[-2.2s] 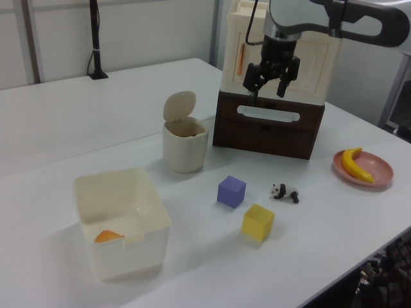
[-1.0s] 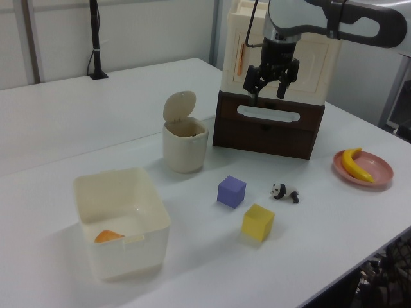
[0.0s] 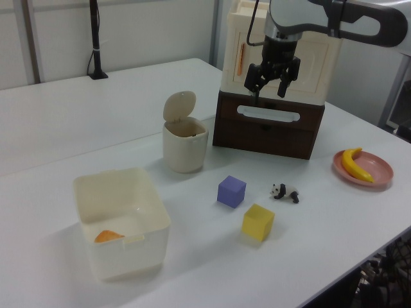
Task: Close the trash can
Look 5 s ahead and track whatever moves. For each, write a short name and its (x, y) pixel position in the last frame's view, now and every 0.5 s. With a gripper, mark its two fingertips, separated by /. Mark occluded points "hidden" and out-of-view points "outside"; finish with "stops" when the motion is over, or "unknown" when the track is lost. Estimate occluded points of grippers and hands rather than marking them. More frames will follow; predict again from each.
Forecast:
gripper: (279, 96)/(254, 103) (279, 96)/(254, 103) (268, 86)/(243, 92) (252, 80)/(229, 87) (251, 77)/(229, 83) (254, 84)/(238, 89) (254, 95)/(254, 95) (247, 87)/(246, 87) (237, 77)/(237, 77) (235, 75)/(234, 75) (217, 74)/(217, 74)

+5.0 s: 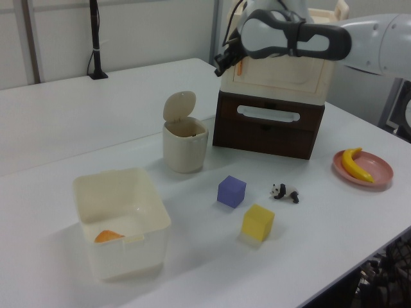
gripper: (219, 74)/(219, 74) (204, 71)/(203, 71) (200, 68)/(200, 68) (197, 67)/(196, 67) (187, 66)/(187, 66) (184, 77)/(184, 77) (187, 79)/(187, 80) (186, 86)/(186, 86) (186, 88)/(186, 88) (185, 87)/(185, 87) (184, 83)/(184, 83)

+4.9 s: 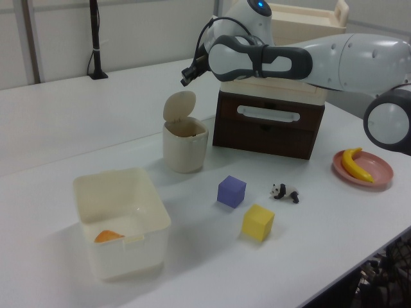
gripper: (184, 83)/(184, 83) (182, 86)/(182, 86) (181, 89)/(181, 89) (180, 90)/(180, 90) (179, 92)/(179, 92) (176, 92)/(176, 92) (176, 92)/(176, 92) (176, 95)/(176, 95) (177, 95)/(177, 95) (180, 99)/(180, 99) (182, 104)/(181, 104)

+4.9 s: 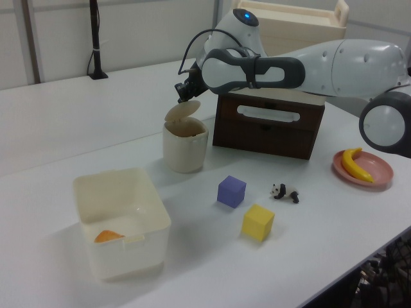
cream trash can lid: (182, 111) (184, 115) (185, 120) (185, 123) (186, 125) stops
gripper: (181, 103)/(181, 103) (184, 108)/(183, 108) (186, 114)/(186, 114) (189, 120)/(189, 120) (191, 126)/(190, 126) (191, 128)/(191, 128) (192, 130)/(192, 130) (192, 120)/(192, 120) (203, 81)/(203, 81) (257, 84)/(253, 85) (285, 79)/(264, 83)

